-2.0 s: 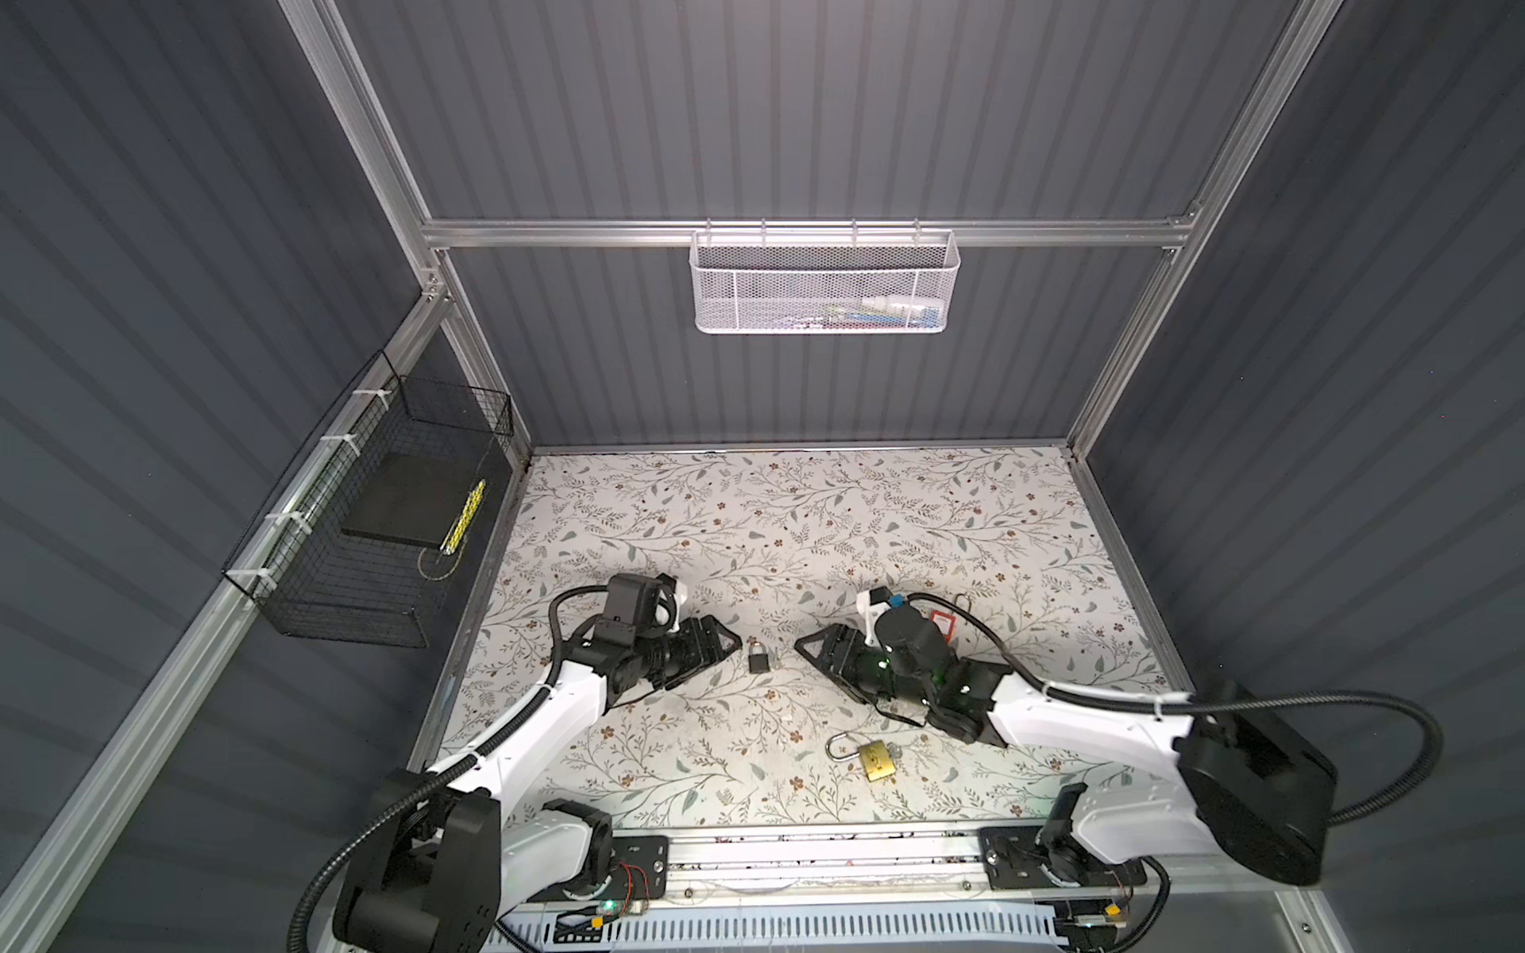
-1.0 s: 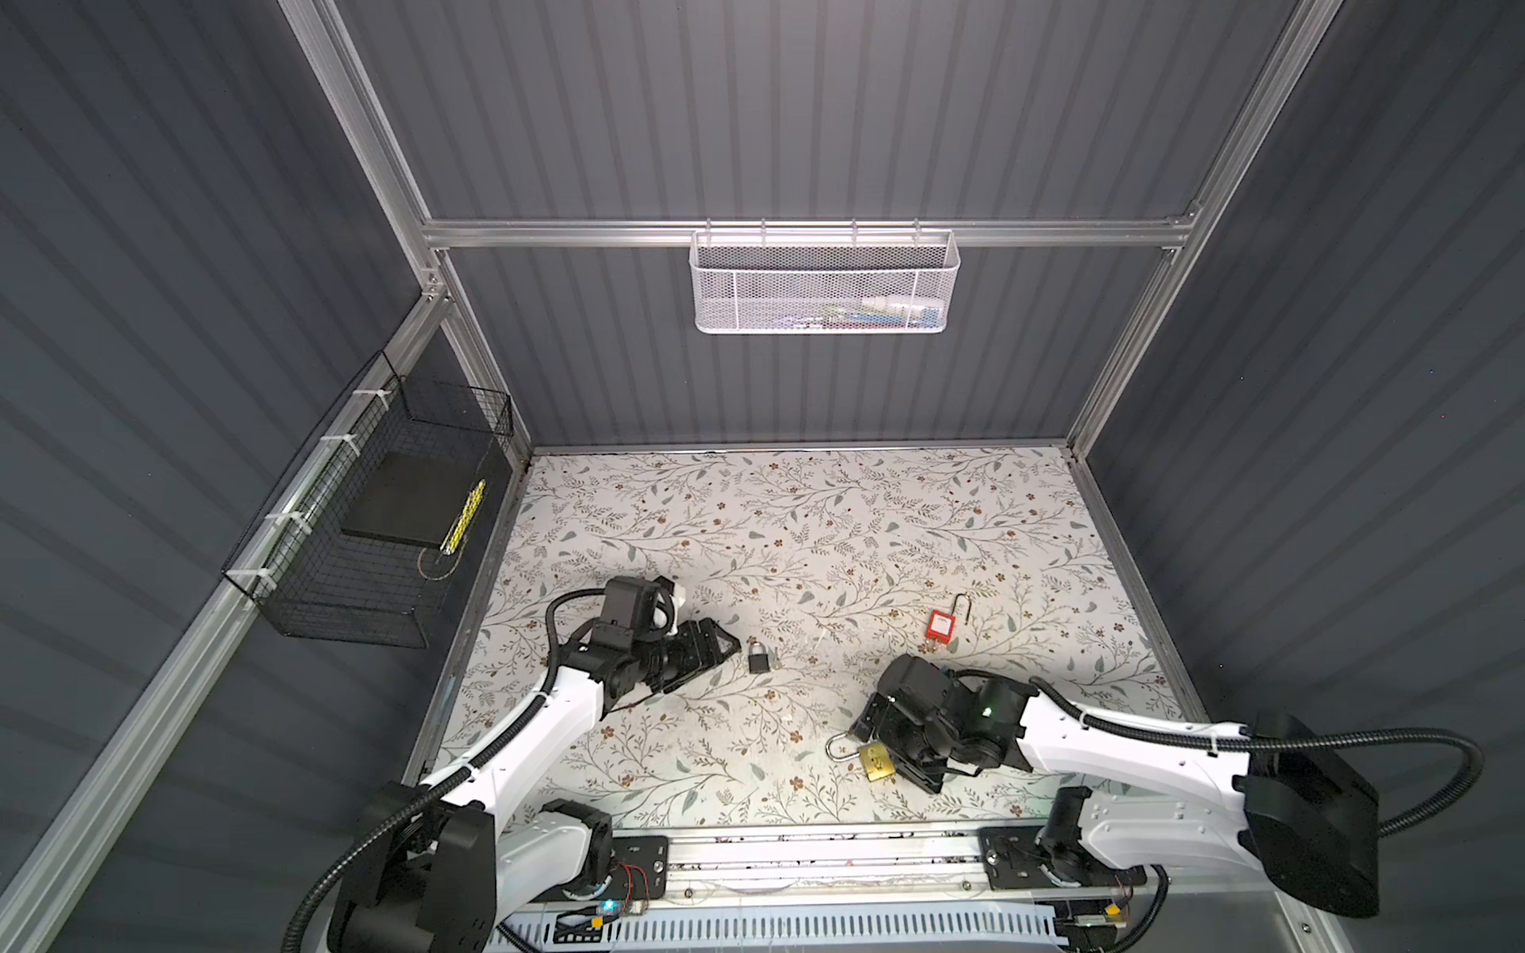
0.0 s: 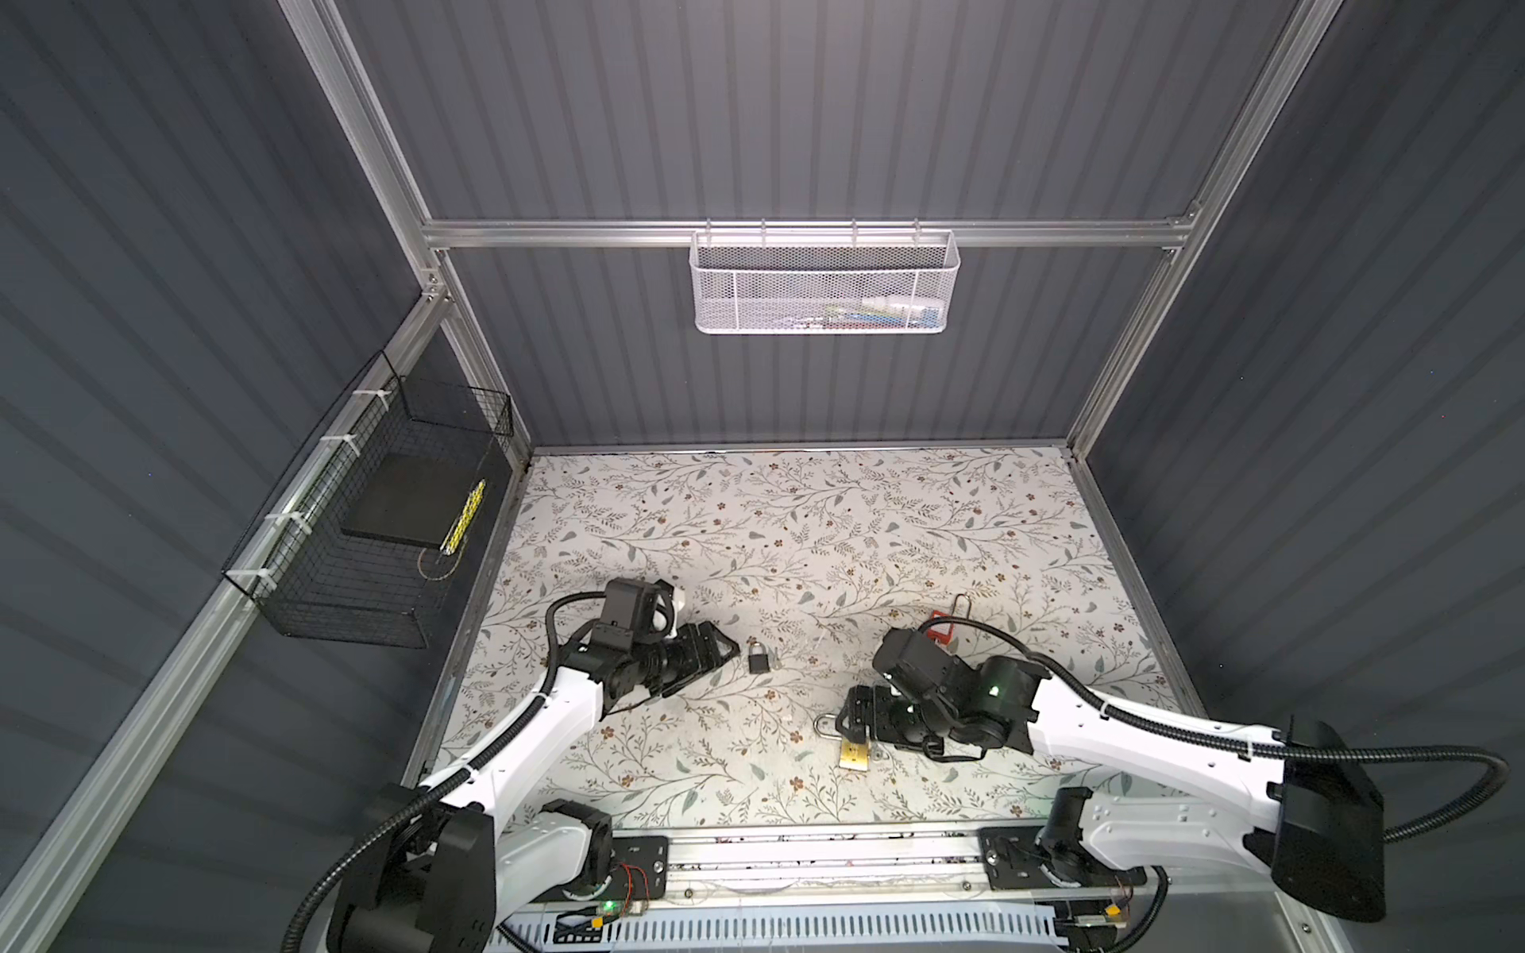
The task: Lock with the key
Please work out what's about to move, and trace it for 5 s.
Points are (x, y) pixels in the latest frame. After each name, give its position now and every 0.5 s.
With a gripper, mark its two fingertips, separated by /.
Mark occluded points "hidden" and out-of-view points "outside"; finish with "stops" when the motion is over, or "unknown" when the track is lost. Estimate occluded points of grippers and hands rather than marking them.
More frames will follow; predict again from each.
brass padlock: (848, 748) (843, 748) hidden hidden hidden hidden hidden hidden (779, 672) stops
robot's left gripper: (704, 668)/(737, 649) (703, 669)/(736, 650) (703, 669)/(736, 649) (703, 669)/(736, 650) (703, 668)/(735, 649) (703, 679)/(734, 658) (709, 690)/(739, 668) (729, 685)/(754, 664) (759, 668)/(774, 653) (766, 664)/(776, 654) (770, 659)/(774, 654)
robot's right gripper: (838, 723)/(891, 733) (847, 761)/(897, 739) (827, 766)/(869, 734) (827, 772)/(861, 742) (833, 789)/(864, 758) (838, 780)/(862, 756) (838, 778)/(861, 756) (832, 733)/(856, 715) (784, 690)/(807, 671) (770, 687)/(791, 668) (765, 684)/(786, 664)

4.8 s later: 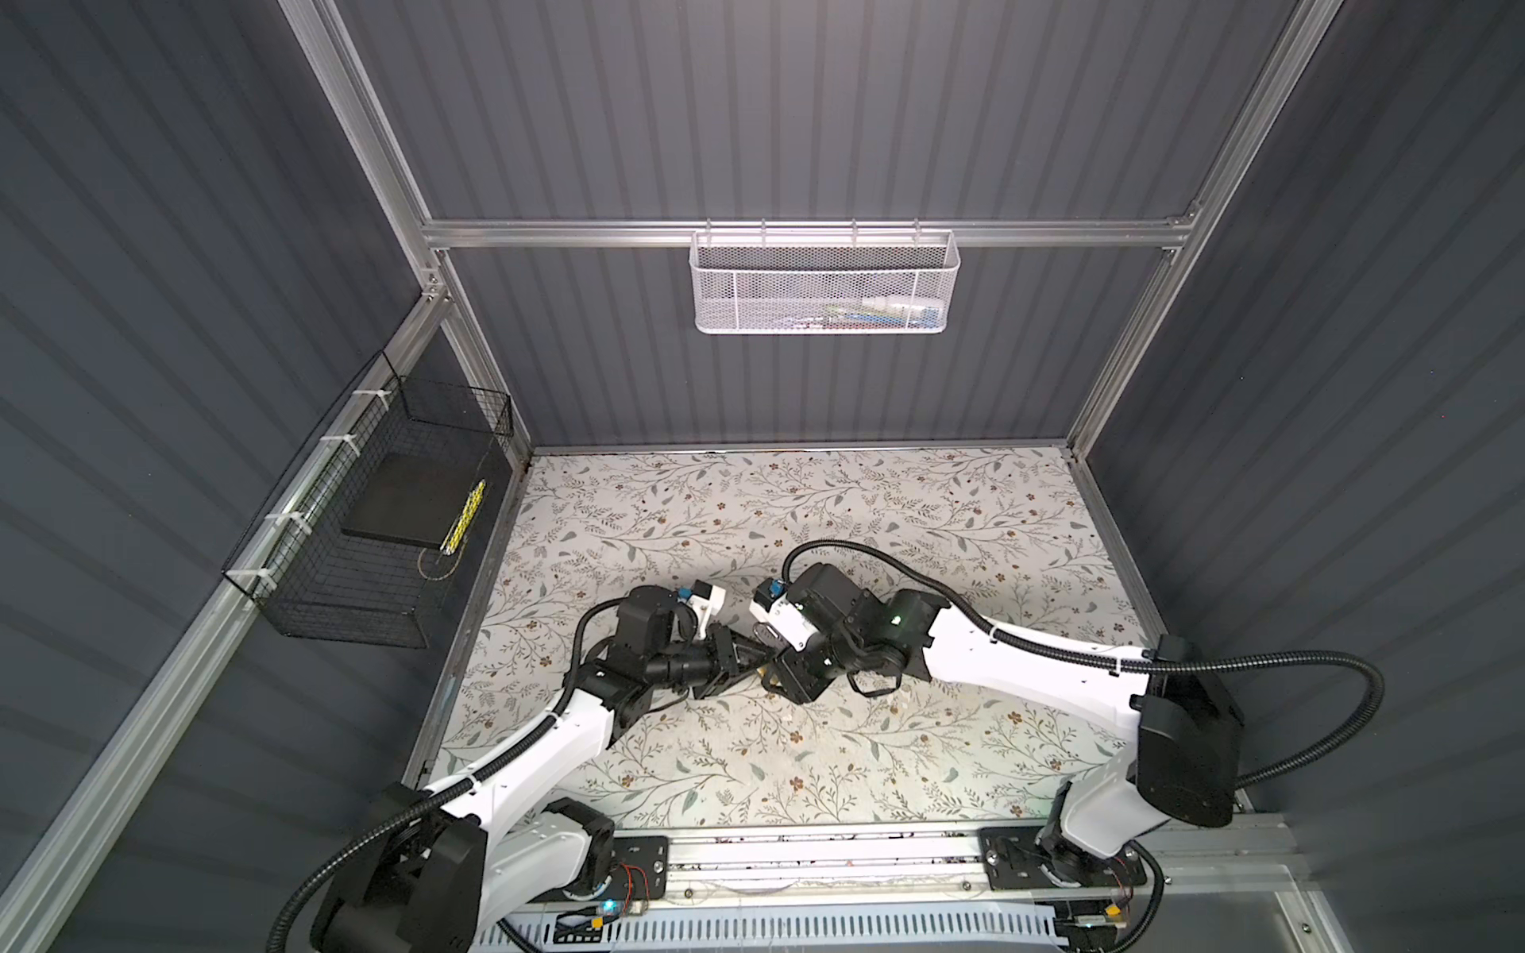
brass padlock: (767, 674) (768, 664) (771, 620) (766, 570) (774, 551) (774, 553) (774, 555) (795, 576) (797, 602) (788, 626) (785, 625)
silver key: hidden hidden (793, 634) (791, 589) (796, 565) hidden hidden hidden hidden hidden hidden
robot's left gripper: (769, 660)/(774, 655) (769, 654)/(774, 649) (768, 617)/(772, 613) (761, 565)/(764, 562) (769, 545)/(771, 542) (770, 545)/(771, 543) (767, 547)/(771, 542) (755, 562)/(763, 555) (763, 563)/(773, 556) (772, 574)/(782, 566) (772, 576)/(783, 568)
robot's right gripper: (765, 684)/(786, 664) (762, 681)/(788, 656) (809, 629)/(845, 610) (821, 588)/(839, 592) (799, 566)/(800, 573) (782, 556)/(780, 560) (776, 560)/(775, 562) (801, 573)/(802, 574) (813, 617)/(817, 617) (795, 630)/(798, 629) (792, 629)/(795, 628)

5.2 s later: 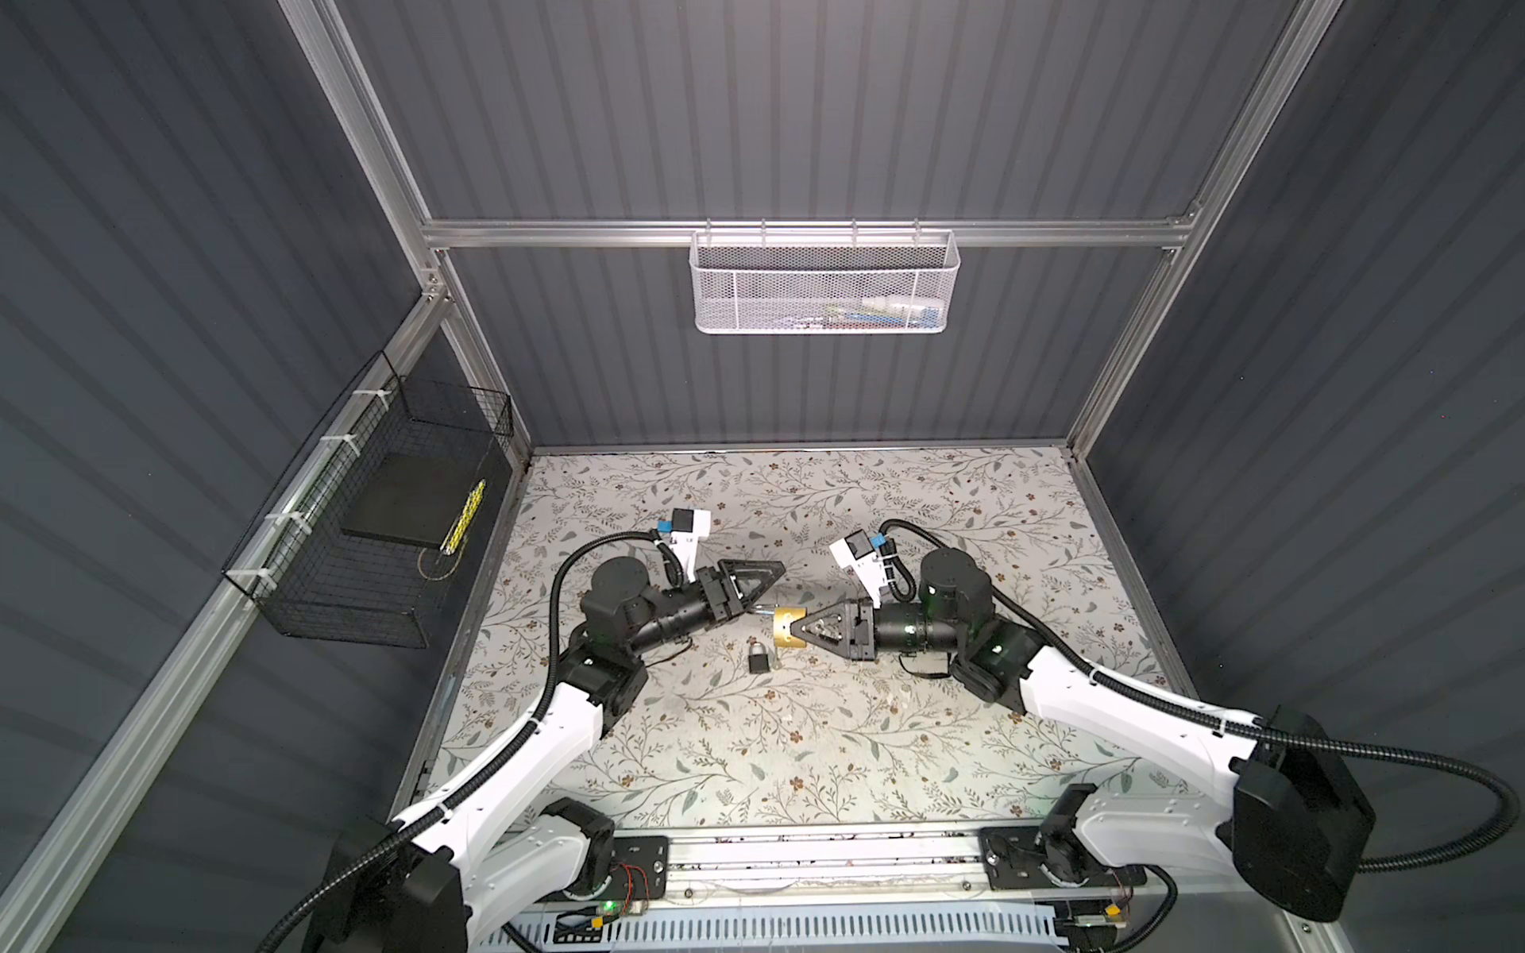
brass padlock: (784, 624) (786, 617) (789, 603) (794, 596) (798, 591) stops
robot's right gripper: (792, 628)/(795, 627) (796, 616)/(798, 615) (799, 605)/(800, 603) (805, 599)/(806, 598) (806, 594)/(808, 594) stops

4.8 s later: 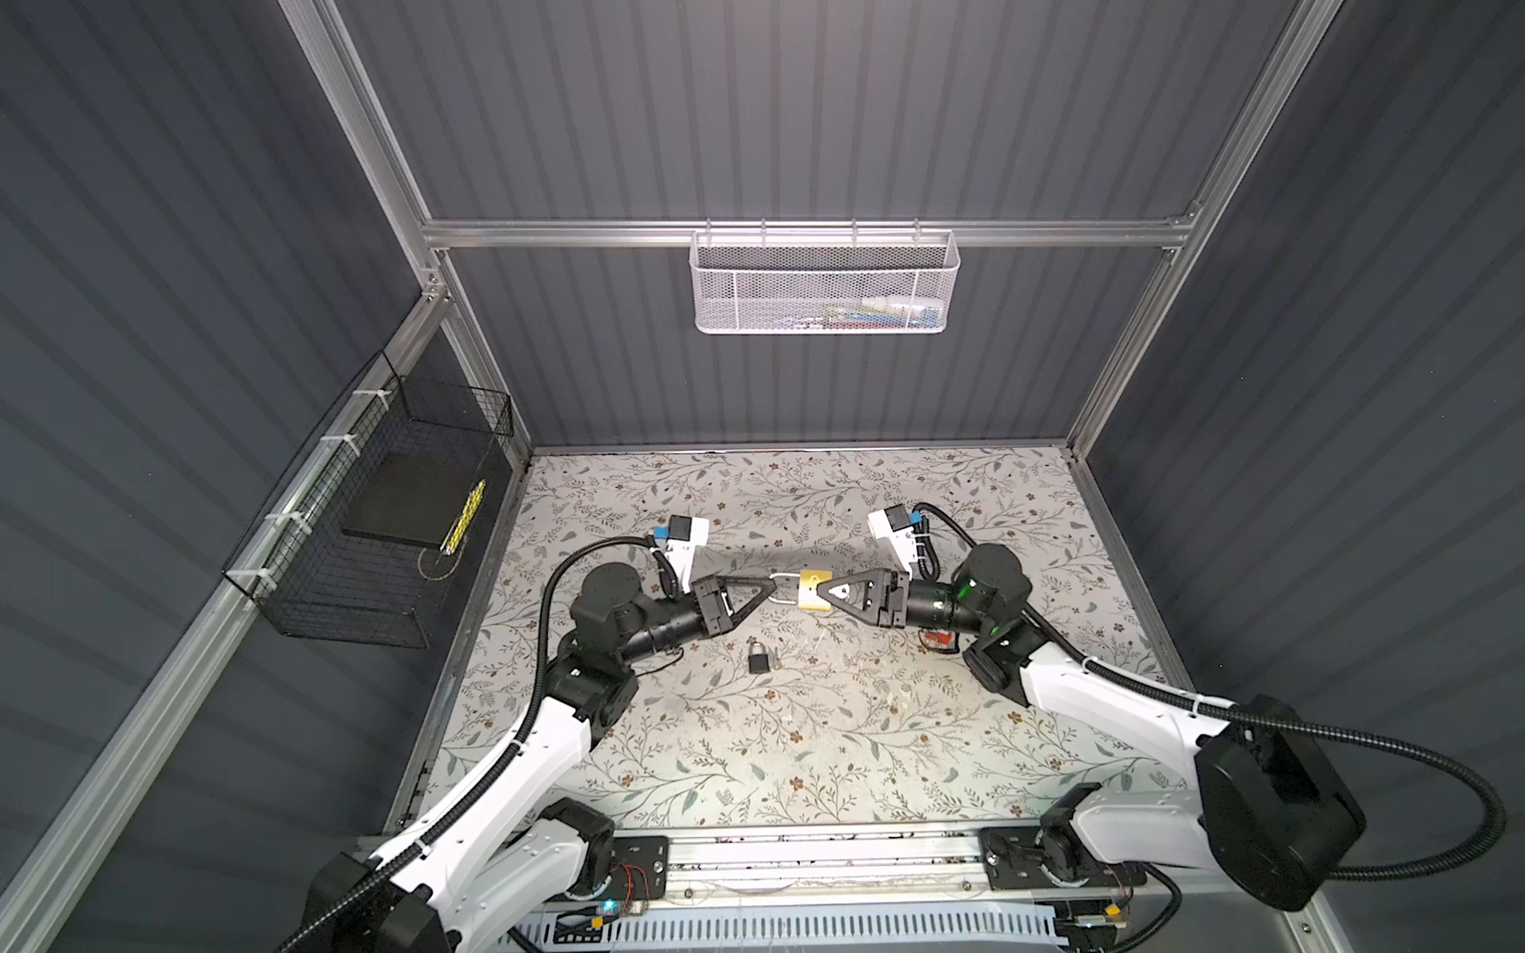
brass padlock: (808, 588) (800, 580) (794, 573) (788, 567) (786, 552) (785, 578) (784, 588) stops
silver key: (839, 591) (830, 582) (823, 576) (817, 569) (815, 555) (813, 581) (813, 588) stops
robot's left gripper: (774, 586)/(775, 586) (768, 578)/(769, 578) (766, 568)/(767, 568) (763, 566)/(764, 566) (771, 550)/(772, 549) (774, 578)/(782, 576) stops
robot's right gripper: (817, 591)/(817, 592) (809, 584)/(807, 585) (801, 576)/(800, 577) (794, 571)/(793, 572) (790, 550)/(790, 551) (791, 585)/(790, 585) (791, 589)/(789, 589) stops

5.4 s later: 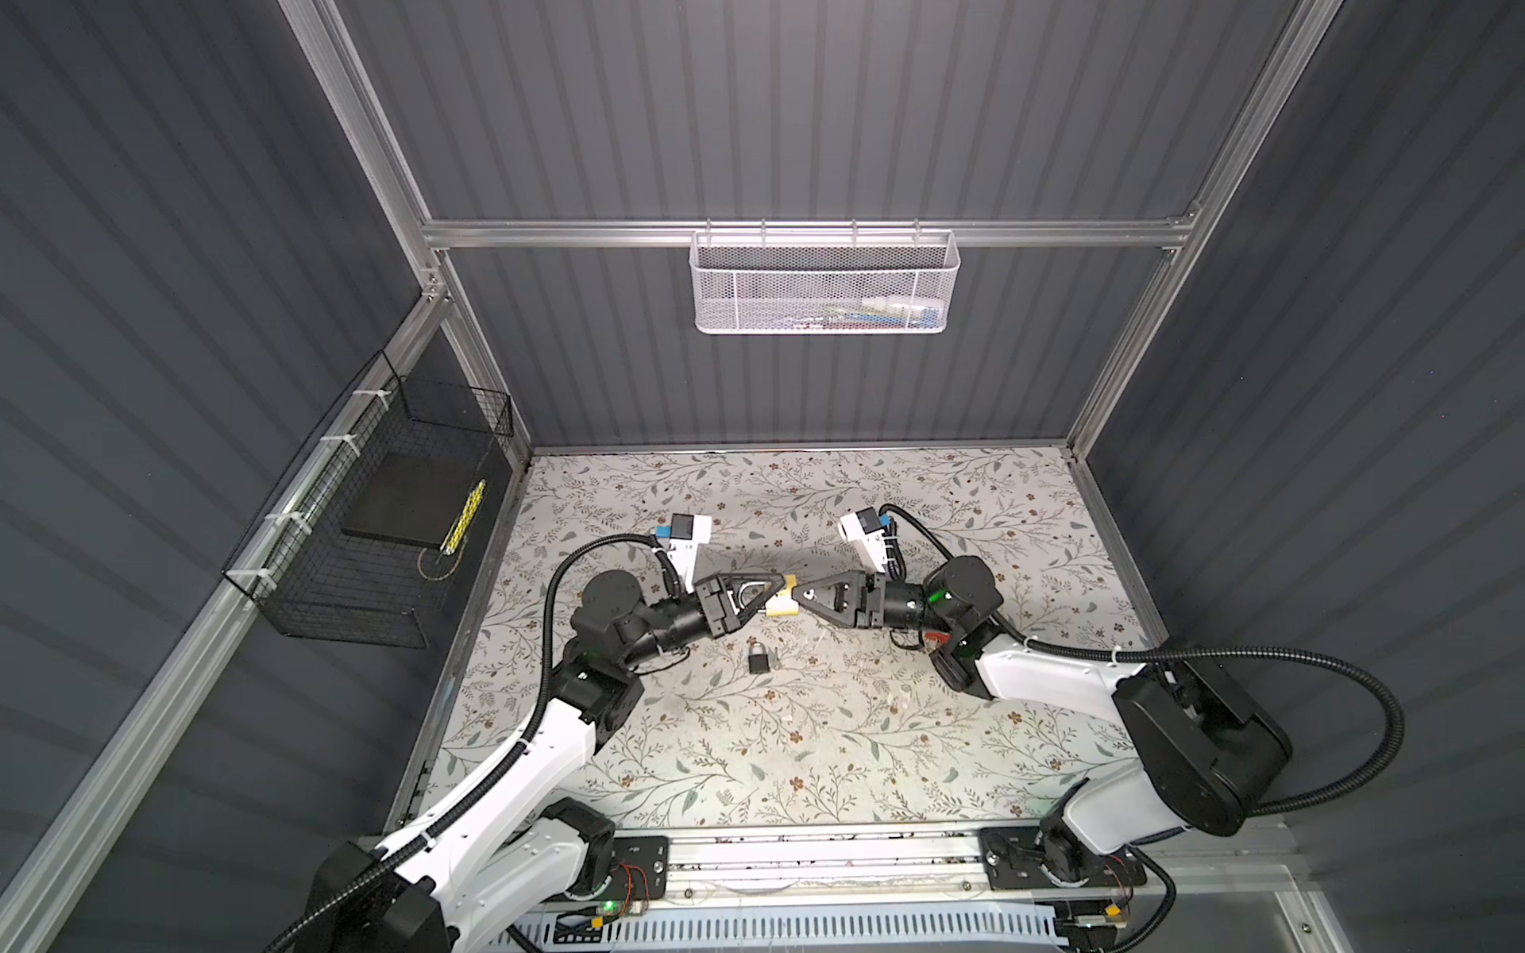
brass padlock: (777, 596) (777, 597) (777, 598) (777, 598) (777, 598) (777, 599) (778, 599) (778, 608) (781, 640) (801, 660) (811, 667)
silver key: (805, 596) (804, 596) (804, 596) (805, 596) (805, 596) (806, 599) (813, 599) (828, 598) (854, 604) (872, 611) (882, 614)
robot's left gripper: (778, 582)/(783, 581) (779, 583)/(782, 582) (779, 583)/(781, 583) (779, 583)/(782, 583) (779, 583)/(782, 583) (779, 583)/(782, 583) (780, 585)/(783, 584) (779, 586)/(782, 585) (784, 626)/(789, 624) (814, 648)/(821, 646) (813, 659)/(820, 658)
robot's right gripper: (792, 596)/(790, 596) (793, 595)/(789, 596) (808, 591)/(806, 591) (817, 582)/(813, 584) (814, 586)/(812, 587) (805, 590)/(805, 590) (819, 593)/(818, 593) (839, 592)/(838, 592) (865, 603)/(865, 603) (886, 606)/(887, 606) (892, 609)/(892, 610)

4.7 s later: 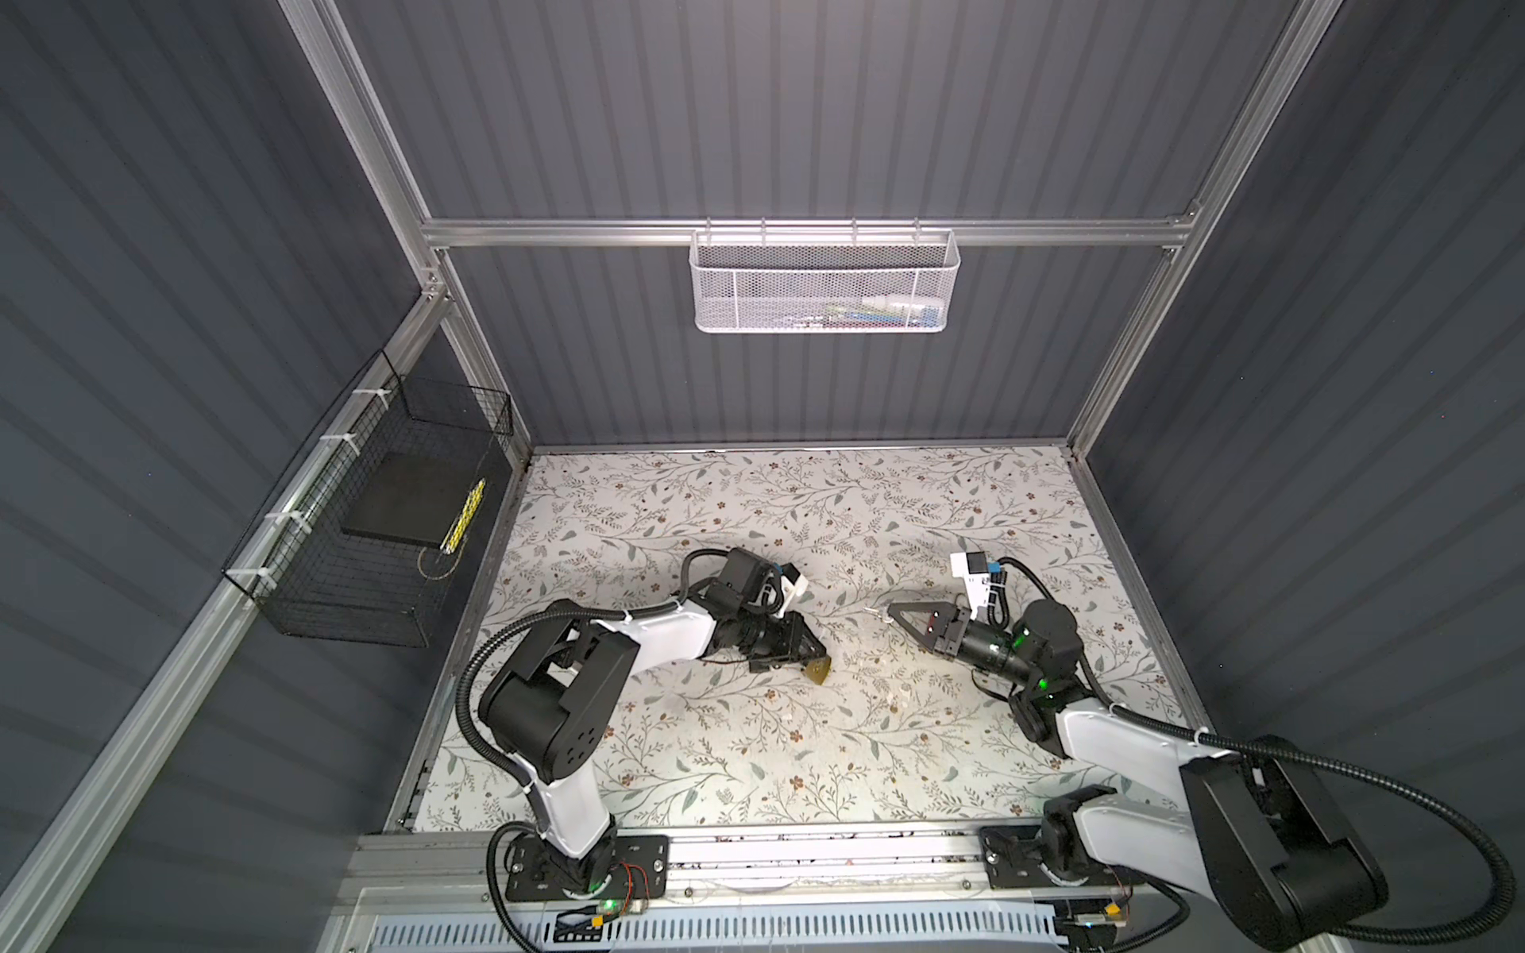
silver key: (879, 612) (884, 615) (891, 619) (893, 622) (899, 629) (875, 651) (866, 651) (855, 652) stops
robot's left gripper: (816, 653)/(823, 652) (812, 653)/(825, 653) (813, 638)/(836, 637) (815, 626)/(841, 624) (796, 593)/(826, 591) (759, 623)/(791, 618) (745, 650)/(777, 643) (749, 650)/(780, 641) stops
robot's right gripper: (890, 610)/(890, 610) (894, 613)/(894, 614) (898, 613)/(898, 614) (903, 616)/(903, 617) (908, 624)/(908, 624) (884, 649)/(884, 649) (878, 647)/(879, 648) (867, 652)/(868, 652) (858, 650)/(859, 651) stops

